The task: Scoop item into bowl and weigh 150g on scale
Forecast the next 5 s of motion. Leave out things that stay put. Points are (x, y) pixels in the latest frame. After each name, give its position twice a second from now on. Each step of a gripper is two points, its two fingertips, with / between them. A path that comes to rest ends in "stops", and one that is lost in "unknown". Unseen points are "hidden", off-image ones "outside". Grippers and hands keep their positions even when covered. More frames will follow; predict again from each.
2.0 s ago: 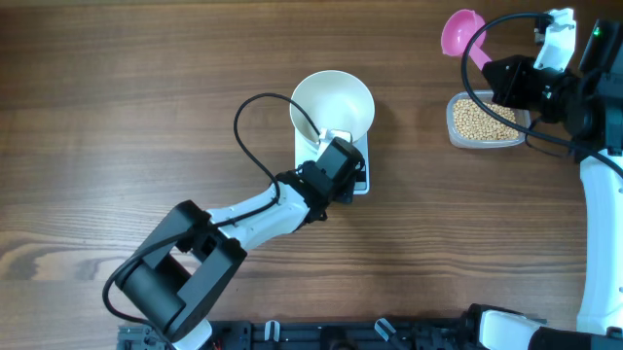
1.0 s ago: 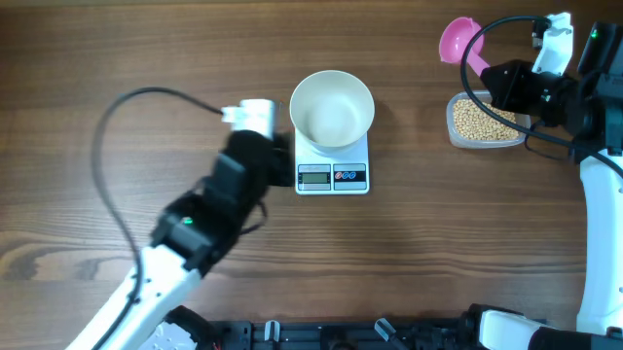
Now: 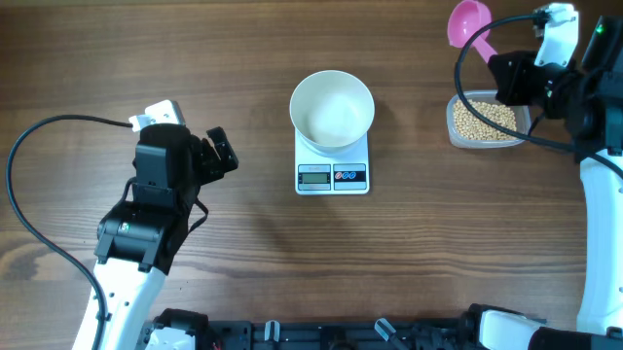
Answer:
pink plastic scoop: (472, 29) (502, 16) (535, 9) hidden hidden hidden hidden (557, 0) (553, 0) (547, 0) (541, 1)
robot's left gripper: (171, 150)/(222, 133) (171, 150)/(222, 133) (171, 150)/(222, 133) (171, 150)/(222, 133) (171, 150)/(222, 133) (171, 150)/(222, 133) (205, 112)/(250, 99) (224, 75)/(267, 85) (263, 97)/(293, 121) (248, 92)/(277, 97) (235, 117)/(278, 107)
robot's right gripper: (493, 61)/(493, 61) (523, 35)/(523, 35) (552, 34)/(552, 34) (555, 28)/(555, 28) outside outside outside (561, 10)/(561, 10) (555, 10)/(556, 10) (548, 18)/(548, 18) (545, 22)/(546, 22)

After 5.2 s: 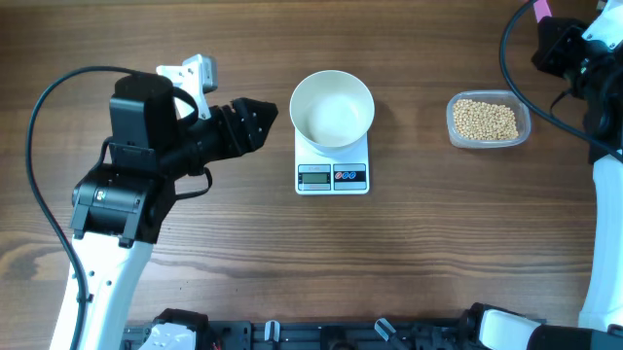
robot's left gripper: (247, 116)/(273, 110) (299, 138)/(299, 138) (332, 170)/(332, 170) (334, 174)/(334, 174) (341, 165)/(341, 165) (342, 172)/(342, 172) stops

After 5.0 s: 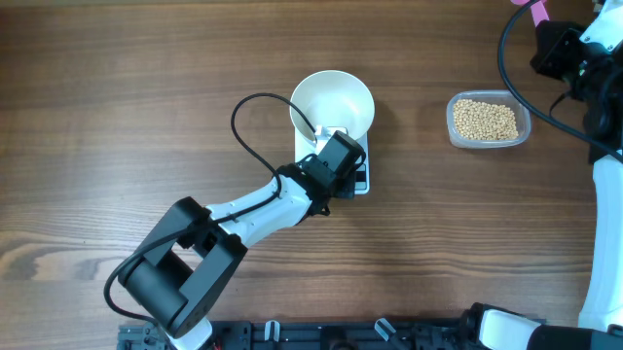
pink plastic scoop: (534, 2) (534, 2) (533, 2) (532, 2) (530, 4) (528, 6) (533, 9) (552, 12) (561, 18) (571, 14) (558, 21)
robot's left gripper: (341, 173)/(341, 173) (340, 174)/(340, 174) (339, 175)/(339, 175) (338, 175)/(338, 175) (291, 135)/(311, 134) (149, 149)/(197, 121) stops
robot's right gripper: (542, 26)/(543, 26) (542, 26)/(543, 26) (542, 26)/(543, 26) (542, 27)/(542, 27) (539, 34)/(539, 34) (538, 35)/(538, 35) (539, 40)/(539, 40) (558, 42)/(558, 42) (564, 49)/(565, 49) (575, 43)/(575, 43) (563, 51)/(563, 52)

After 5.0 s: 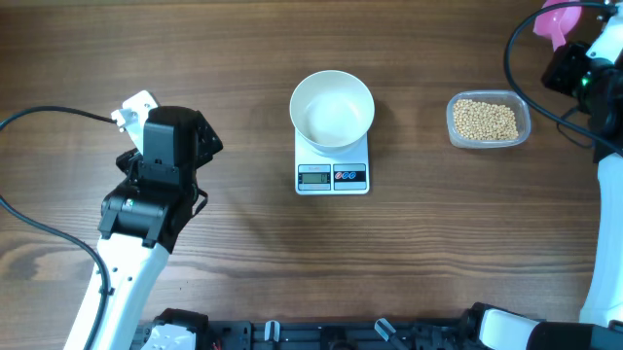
pink plastic scoop: (558, 21) (535, 61) (494, 72) (501, 79) (502, 79) (508, 64) (506, 68) (501, 69) stops
robot's left gripper: (146, 149)/(195, 121) (146, 149)/(195, 121) (146, 149)/(195, 121) (146, 149)/(195, 121) (154, 141)/(202, 114) (228, 157)/(274, 162) (239, 157)/(281, 177) (234, 147)/(278, 165) (241, 149)/(283, 167) (246, 150)/(287, 169) (246, 152)/(287, 170)
robot's right gripper: (563, 51)/(563, 52) (544, 87)/(544, 87) (510, 93)/(511, 92) (516, 99)/(516, 99) (516, 98)/(517, 98) (521, 83)/(522, 83) (519, 90)/(520, 90) stops

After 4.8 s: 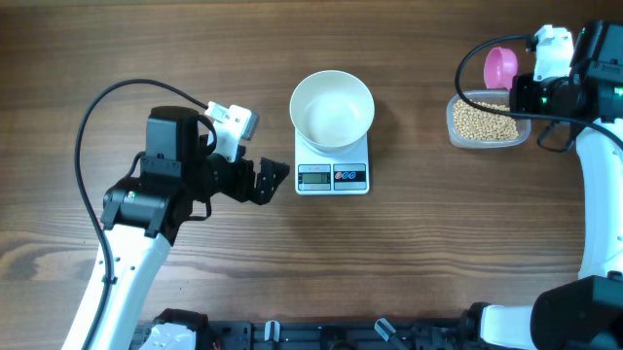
pink plastic scoop: (501, 70) (501, 70) (501, 72) (497, 79) (491, 85) (493, 74) (513, 86) (510, 99) (511, 104) (505, 110) (496, 114)
robot's right gripper: (516, 91)/(516, 91) (516, 91)/(516, 91) (516, 91)/(516, 91) (512, 100)/(512, 100) (506, 103)/(506, 103) (507, 94)/(508, 94) (525, 104)/(526, 104) (523, 116)/(523, 116) (520, 122)/(520, 122) (513, 129)/(513, 129) (500, 132)/(500, 132)

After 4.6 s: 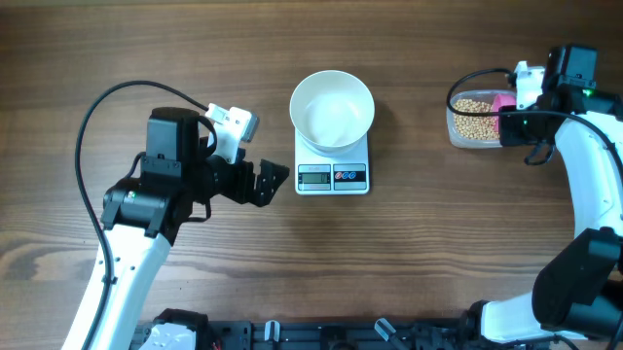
pink plastic scoop: (503, 112) (494, 114) (486, 116) (484, 117) (484, 118) (490, 118) (497, 117) (505, 114) (514, 108) (504, 102) (456, 89)
robot's right gripper: (510, 129)/(510, 129) (497, 132)/(497, 132) (490, 133)/(490, 133) (483, 139)/(483, 139) (490, 139)/(491, 139) (500, 139)/(500, 139) (513, 139)/(514, 139) (525, 137)/(525, 138) (537, 133)/(537, 134) (535, 130)/(535, 130) (505, 116)/(505, 116)

